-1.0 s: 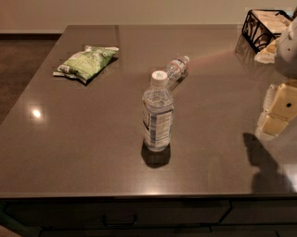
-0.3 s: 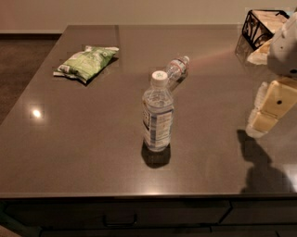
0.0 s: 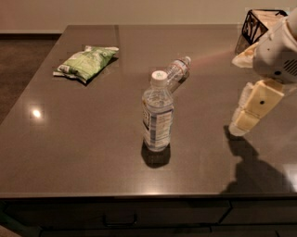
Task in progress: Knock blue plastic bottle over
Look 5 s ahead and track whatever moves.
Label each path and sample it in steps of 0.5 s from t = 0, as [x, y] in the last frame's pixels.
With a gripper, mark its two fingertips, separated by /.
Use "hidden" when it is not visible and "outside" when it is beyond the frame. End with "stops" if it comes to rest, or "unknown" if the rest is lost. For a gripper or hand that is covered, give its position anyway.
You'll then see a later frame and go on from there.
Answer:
clear plastic bottle with blue and white label: [158, 115] [158, 115] [158, 115] [158, 115] [161, 112] [167, 107] [172, 102] [172, 101] [168, 105] [166, 112] [166, 118]
robot gripper with beige fingers: [234, 134]/[233, 62] [203, 137]/[202, 67] [175, 140]/[178, 70] [156, 138]/[161, 76] [152, 130]/[156, 79] [155, 119]/[158, 81] [159, 108]/[161, 84] [158, 109]/[159, 86] [155, 116]/[156, 93] [151, 125]/[152, 100] [150, 133]/[152, 102]

